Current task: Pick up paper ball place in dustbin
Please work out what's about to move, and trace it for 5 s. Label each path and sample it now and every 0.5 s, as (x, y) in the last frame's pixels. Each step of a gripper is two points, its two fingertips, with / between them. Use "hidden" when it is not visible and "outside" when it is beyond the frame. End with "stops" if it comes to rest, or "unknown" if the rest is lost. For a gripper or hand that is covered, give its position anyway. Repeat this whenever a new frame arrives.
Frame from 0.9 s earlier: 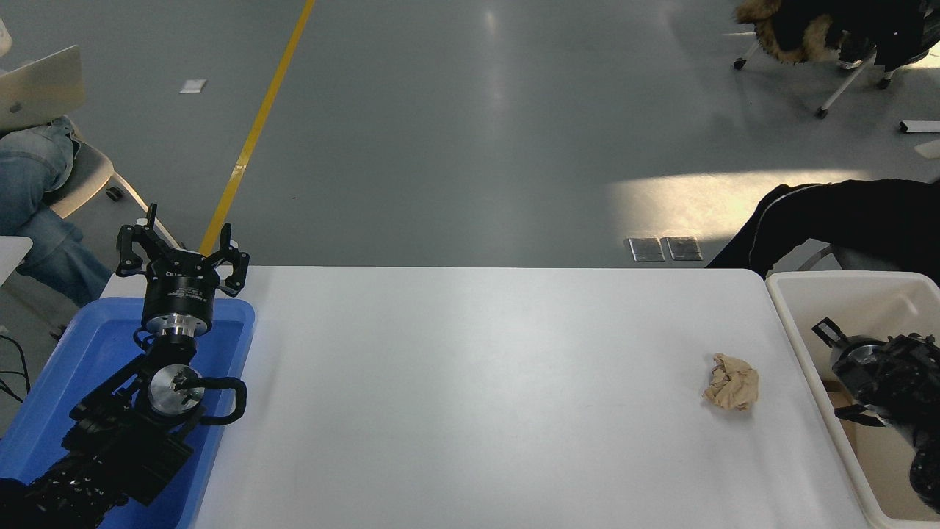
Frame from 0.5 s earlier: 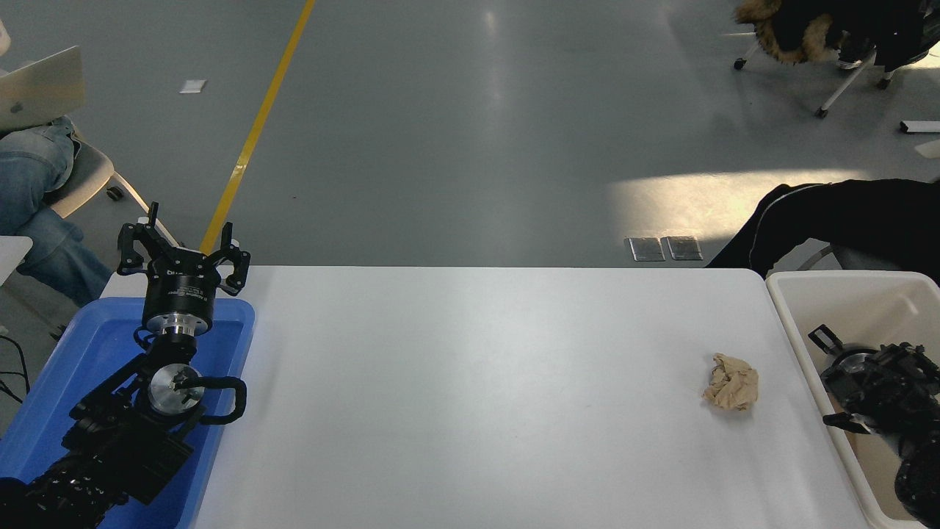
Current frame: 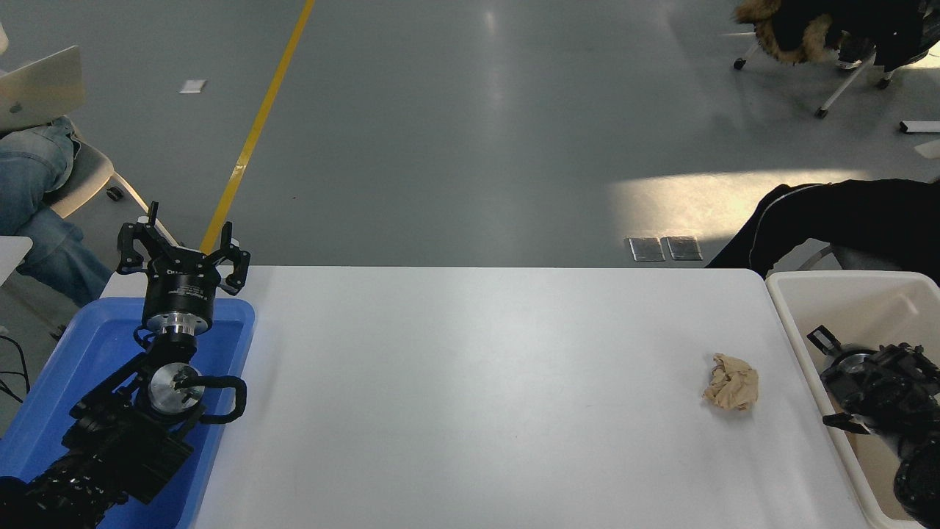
crumpled brown paper ball: (731, 384) (731, 384) (731, 384) (731, 384) (731, 384) (731, 384) (731, 384) (731, 384) (730, 384) (732, 382) (747, 372)
robot's right gripper: (839, 356)/(839, 356) (781, 320)/(781, 320) (707, 280)/(761, 304) (701, 229)/(777, 256) (711, 215)/(793, 244) (734, 266)/(809, 291) (749, 319)/(813, 343) (719, 368)/(777, 389) (728, 382)/(738, 385) (730, 387)/(730, 387) (749, 385)/(749, 385)

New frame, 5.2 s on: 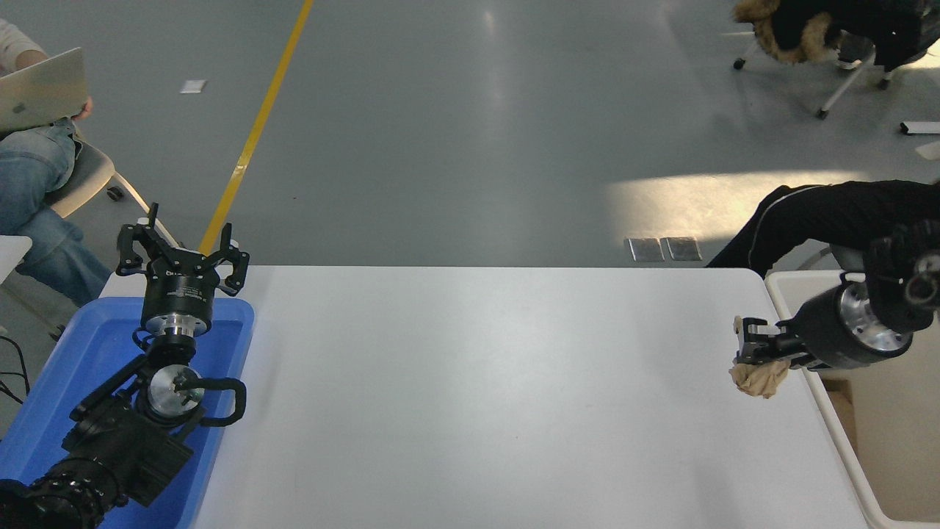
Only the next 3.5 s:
crumpled brown paper ball: (759, 364) (752, 304) (771, 287) (825, 307) (864, 341) (871, 379) (861, 403) hidden
robot's right gripper: (753, 368)/(753, 368) (740, 304)/(740, 304) (746, 300)/(746, 300) (827, 312)/(827, 312) (875, 333)/(875, 333) (871, 358)/(930, 397) (858, 353)/(916, 394) (827, 331)/(883, 372)

